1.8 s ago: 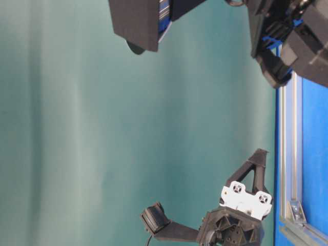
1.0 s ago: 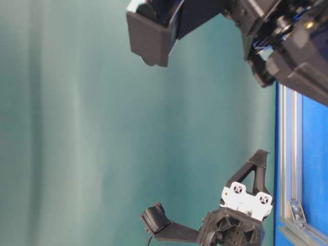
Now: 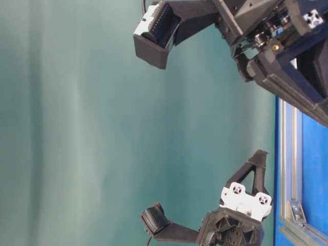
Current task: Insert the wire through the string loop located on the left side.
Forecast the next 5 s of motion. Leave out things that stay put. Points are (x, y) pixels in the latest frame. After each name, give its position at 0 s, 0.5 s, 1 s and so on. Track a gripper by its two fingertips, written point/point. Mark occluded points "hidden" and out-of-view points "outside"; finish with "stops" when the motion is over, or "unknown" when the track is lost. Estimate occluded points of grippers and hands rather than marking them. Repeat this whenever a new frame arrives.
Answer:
left gripper: (268, 152)/(264, 151) (268, 152)/(264, 151) (268, 152)/(264, 151) (268, 152)/(264, 151) (268, 152)/(264, 151) (268, 152)/(264, 151) (268, 152)/(264, 151) (268, 152)/(264, 151) (268, 152)/(264, 151) (268, 156)/(264, 154) (271, 210)/(268, 209)

